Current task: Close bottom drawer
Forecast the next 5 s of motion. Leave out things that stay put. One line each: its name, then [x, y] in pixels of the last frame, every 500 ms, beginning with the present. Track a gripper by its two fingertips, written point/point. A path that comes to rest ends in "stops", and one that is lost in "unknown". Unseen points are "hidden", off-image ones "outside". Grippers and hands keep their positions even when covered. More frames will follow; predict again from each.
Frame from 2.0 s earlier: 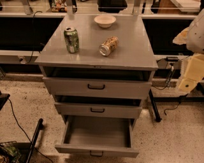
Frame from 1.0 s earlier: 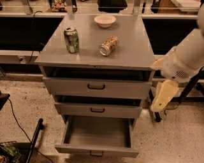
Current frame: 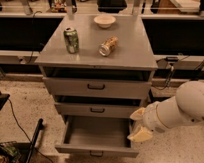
white robot gripper with yellow fingers: [130, 117]/[128, 138] [126, 126]/[126, 132] [118, 134]/[118, 137] [111, 141]/[111, 144] [110, 142]/[110, 145] [109, 145]/[109, 147] [110, 150]/[110, 152] [109, 151]/[109, 153] [107, 153]/[107, 155] [109, 158]/[109, 161] [110, 160]/[110, 162]

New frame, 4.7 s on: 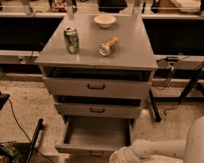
gray drawer with black handle: [97, 137] [97, 137] [97, 137] [97, 136] [97, 133] [98, 130] [98, 128] [98, 128] [98, 127] [98, 126] [98, 125]
white robot gripper with yellow fingers: [110, 160]/[110, 162] [110, 160]/[110, 162] [110, 161]/[110, 162] [110, 159]/[110, 161] [110, 155]/[109, 157] [108, 149]/[108, 152] [108, 147]/[108, 149] [108, 145]/[108, 148] [107, 142]/[107, 144] [106, 137]/[107, 139] [106, 135]/[107, 137]

